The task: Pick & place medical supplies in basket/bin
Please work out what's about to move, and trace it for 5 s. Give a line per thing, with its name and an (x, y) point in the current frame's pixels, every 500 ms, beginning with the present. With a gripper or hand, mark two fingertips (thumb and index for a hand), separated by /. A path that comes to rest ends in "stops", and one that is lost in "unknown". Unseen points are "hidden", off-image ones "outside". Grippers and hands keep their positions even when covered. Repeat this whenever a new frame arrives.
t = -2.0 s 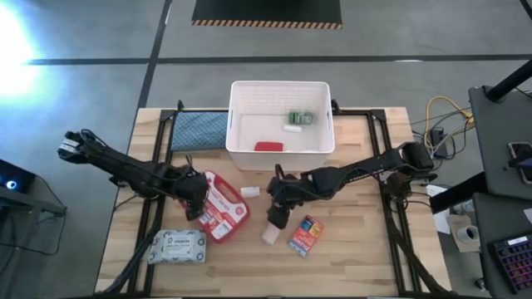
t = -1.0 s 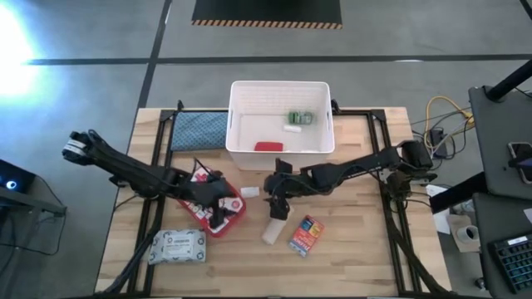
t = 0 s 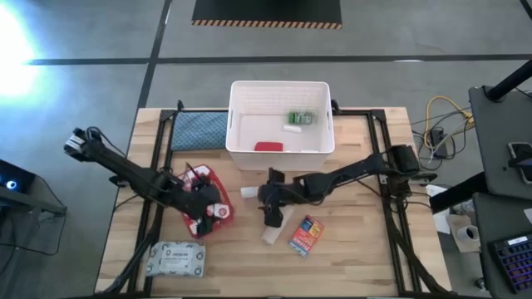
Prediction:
robot's left gripper: (221, 202)/(223, 218) (214, 189)/(217, 205) (214, 187)/(218, 204) (214, 186)/(219, 202) (214, 186)/(219, 202) (214, 186)/(219, 202) (213, 190)/(217, 206) (213, 190)/(217, 206) (212, 192)/(216, 208) (203, 168)/(209, 186) (207, 179)/(213, 196)
robot's right gripper: (258, 207)/(259, 194) (255, 206)/(256, 194) (246, 199)/(246, 187) (240, 196)/(239, 184) (248, 197)/(247, 186) (245, 194)/(245, 191) (245, 207)/(244, 192) (248, 211)/(248, 196) (252, 209)/(252, 200) (253, 138)/(259, 128) (280, 126)/(289, 113)

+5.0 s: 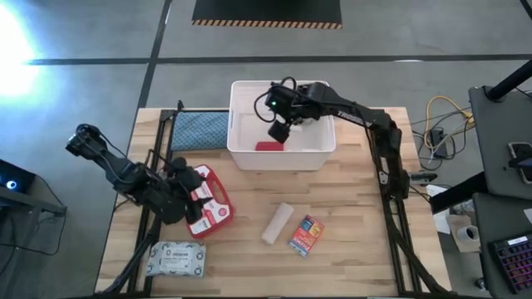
colorful adhesive bandage box: (306, 236) (306, 236) (306, 236) (306, 236) (304, 236) (300, 236) (296, 237) (284, 190) (295, 112) (298, 133) (296, 137)
robot's left gripper: (207, 179)/(213, 196) (209, 175)/(216, 191) (210, 176)/(217, 192) (215, 186)/(220, 203) (215, 187)/(220, 204) (215, 186)/(220, 203) (215, 186)/(220, 203) (215, 186)/(220, 203) (217, 182)/(222, 199) (216, 185)/(223, 200) (218, 188)/(225, 202)
robot's right gripper: (280, 126)/(289, 113) (304, 182)/(306, 166) (316, 232)/(327, 224) (305, 242)/(317, 244) (305, 230)/(318, 233) (306, 224)/(312, 223) (304, 224)/(304, 224) (295, 189)/(295, 189) (309, 106)/(309, 106) (290, 115)/(300, 111) (284, 209)/(279, 193)

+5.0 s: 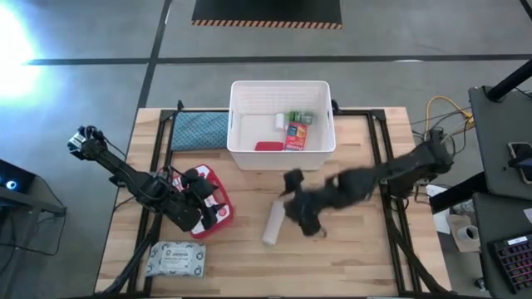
red first aid kit: (203, 201) (203, 201) (203, 201) (203, 201) (203, 201) (203, 201) (204, 201) (205, 201) (207, 202) (220, 209) (228, 215)
long beige bandage roll: (275, 223) hidden hidden hidden (248, 180) (268, 120) (284, 109) (274, 131) stops
robot's left gripper: (218, 188)/(225, 202) (219, 196)/(224, 211) (219, 196)/(225, 211) (219, 196)/(224, 212) (216, 199)/(220, 215) (213, 197)/(218, 213) (208, 194)/(214, 208) (188, 193)/(198, 204) (184, 196)/(189, 201) (206, 211)/(208, 214) (211, 216)/(213, 219)
robot's right gripper: (284, 209)/(279, 193) (278, 225)/(267, 213) (278, 231)/(265, 220) (276, 223)/(264, 213) (261, 214)/(261, 213) (272, 110)/(274, 107) (277, 107)/(288, 97) (261, 162)/(269, 154) (237, 207)/(245, 200) (253, 209)/(262, 201) (248, 199)/(256, 192)

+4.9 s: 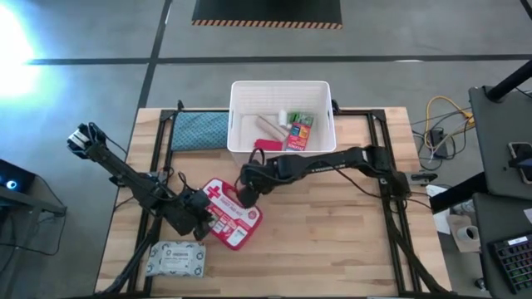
red first aid kit: (228, 214) (231, 215) (238, 216) (245, 216) (256, 170) (279, 108) (288, 123) stops
patterned wet wipes pack: (176, 259) (176, 259) (176, 259) (176, 259) (176, 259) (176, 259) (176, 259) (176, 259) (178, 258) (205, 236) (211, 230)
robot's left gripper: (211, 216)/(213, 219) (213, 211)/(215, 214) (215, 211)/(217, 214) (214, 198)/(216, 202) (201, 180)/(203, 184) (203, 183)/(206, 186) (185, 207)/(188, 213) (179, 236)/(177, 247) (180, 251)/(177, 261) (214, 226)/(213, 236) (189, 218)/(189, 229)
robot's right gripper: (248, 196)/(256, 189) (249, 211)/(257, 205) (255, 216)/(264, 212) (263, 215)/(264, 215) (276, 162)/(277, 161) (297, 109)/(299, 109) (276, 125)/(287, 119) (267, 122)/(278, 105) (273, 132)/(284, 116) (273, 133)/(284, 119) (271, 197)/(277, 186)

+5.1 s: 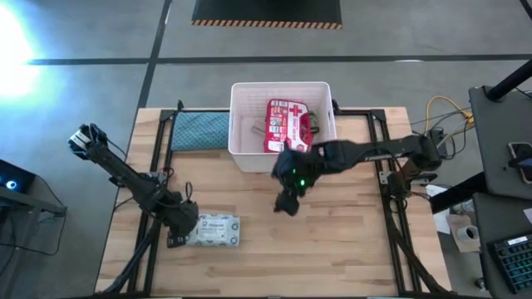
patterned wet wipes pack: (211, 230) (228, 225) (244, 221) (242, 223) (224, 227) (224, 227) (223, 226) (222, 225) (223, 223) (224, 223) (226, 229)
human hand: outside outside outside outside outside outside outside (47, 209)/(52, 219) (65, 90)/(61, 102) (18, 47)/(13, 56) outside
robot's left gripper: (182, 222)/(183, 232) (199, 232)/(200, 241) (222, 219)/(222, 228) (223, 220)/(223, 229) (223, 221)/(223, 230) (212, 232)/(214, 240) (220, 254)/(222, 256) (206, 239)/(208, 239) (202, 230)/(204, 231) (213, 228)/(215, 229) (216, 236)/(217, 237)
robot's right gripper: (274, 209)/(279, 199) (279, 223)/(288, 216) (274, 217)/(285, 216) (253, 223)/(263, 221) (242, 224)/(247, 219) (246, 199)/(249, 196) (243, 196)/(245, 193) (237, 205)/(239, 203) (233, 208)/(235, 206) (233, 213)/(236, 209) (234, 220)/(238, 213)

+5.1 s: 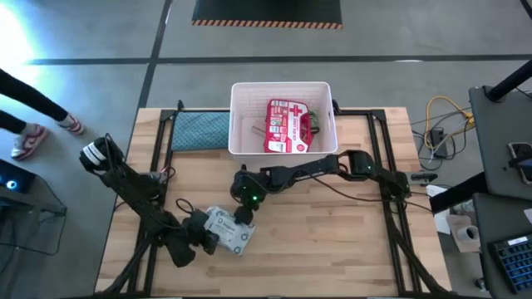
patterned wet wipes pack: (227, 230) (222, 233) (224, 228) (224, 222) (225, 221) (225, 221) (225, 221) (228, 216) (231, 206) (239, 171) (248, 136)
robot's left gripper: (215, 236)/(217, 237) (214, 235)/(215, 236) (217, 229)/(219, 230) (219, 228)/(220, 229) (219, 226)/(220, 227) (210, 226)/(211, 228) (207, 222)/(208, 224) (207, 224)/(208, 226) (207, 227)/(208, 228) (204, 219)/(205, 220) (209, 200)/(211, 201)
robot's right gripper: (235, 223)/(239, 216) (229, 236)/(233, 230) (225, 235)/(227, 230) (224, 228)/(228, 223) (223, 221)/(231, 210) (223, 228)/(231, 213) (221, 231)/(230, 215) (224, 223)/(232, 211) (229, 209)/(231, 205) (249, 120)/(254, 116) (249, 123)/(261, 117)

